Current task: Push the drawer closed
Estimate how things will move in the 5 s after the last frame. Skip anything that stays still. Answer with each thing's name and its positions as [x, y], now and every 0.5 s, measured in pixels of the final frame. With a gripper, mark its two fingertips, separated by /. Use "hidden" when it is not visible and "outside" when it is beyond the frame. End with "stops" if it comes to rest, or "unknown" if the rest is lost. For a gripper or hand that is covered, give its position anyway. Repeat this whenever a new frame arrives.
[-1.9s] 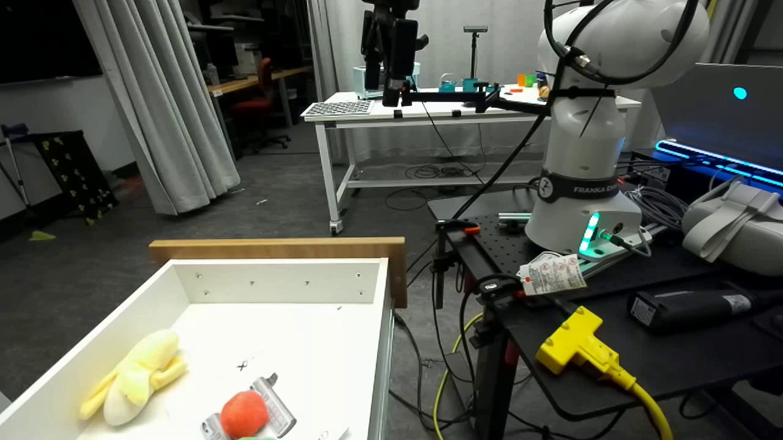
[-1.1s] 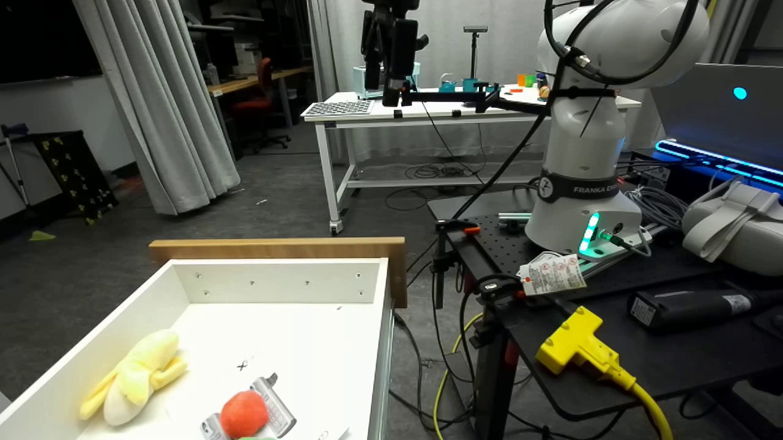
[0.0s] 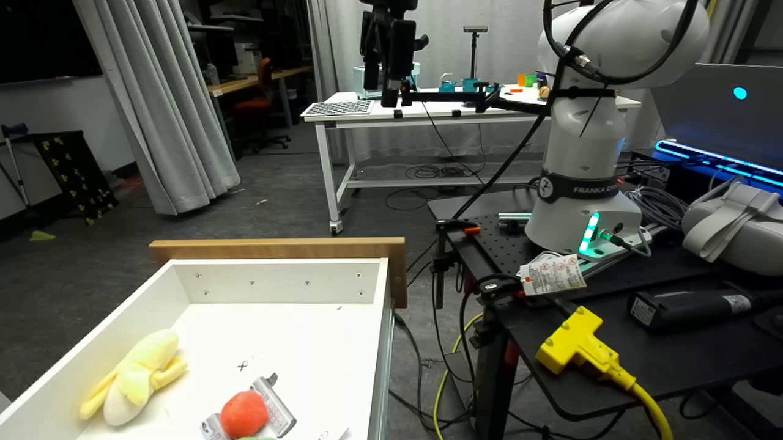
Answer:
gripper: [369, 88]/[386, 104] [373, 89]/[390, 106] [371, 92]/[387, 109] [351, 112]/[363, 132] [350, 116]/[363, 137] [334, 129]/[343, 150] [303, 163]/[304, 186] [279, 174]/[277, 199] [278, 177]/[276, 202] [274, 209]/[270, 233] [256, 229]/[251, 247]

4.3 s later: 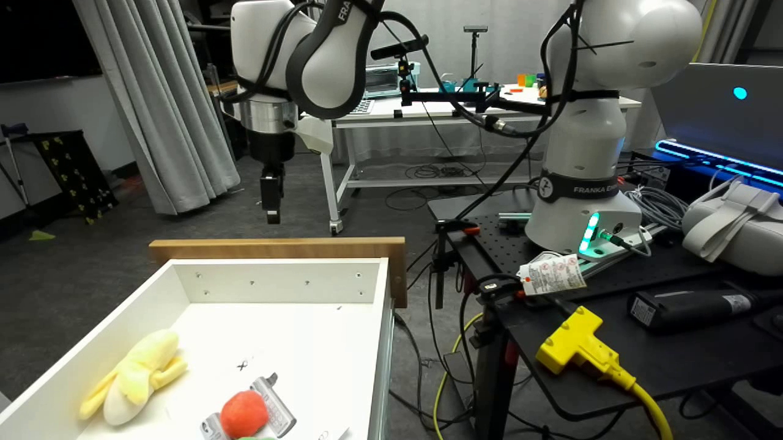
white drawer with wooden front: [239, 342] [239, 342] [239, 342] [228, 357] [214, 383] [199, 415] hidden hidden hidden hidden hidden
yellow plush banana: [136, 376] [136, 376] [136, 376] [112, 406] hidden hidden hidden hidden hidden hidden hidden
red plush fruit with tags: [245, 413] [245, 413] [245, 413] [236, 431] hidden hidden hidden hidden hidden hidden hidden
gripper: [277, 198]/[274, 222] [264, 223]/[259, 246] [244, 238]/[241, 247] [220, 267]/[220, 267] [189, 307]/[189, 308] [143, 383]/[142, 383] outside outside outside outside [77, 353]/[77, 353]

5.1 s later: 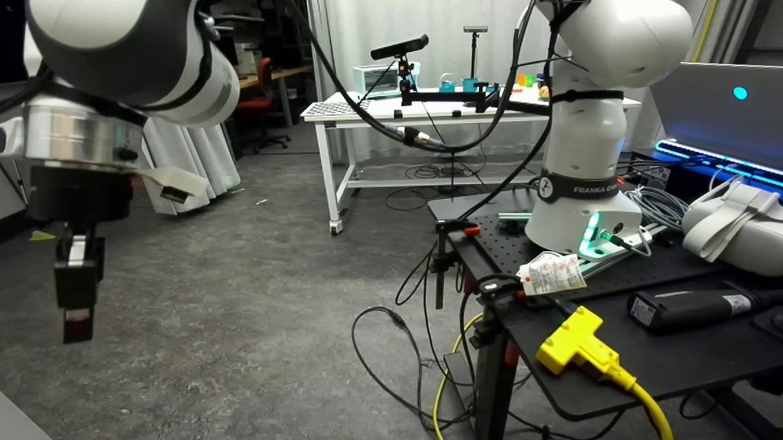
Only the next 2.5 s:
gripper: [80, 340]/[80, 341] [67, 249]/[66, 249] [86, 190]/[86, 191] [127, 164]/[135, 165] [138, 144]/[153, 141] [142, 143]/[157, 139]

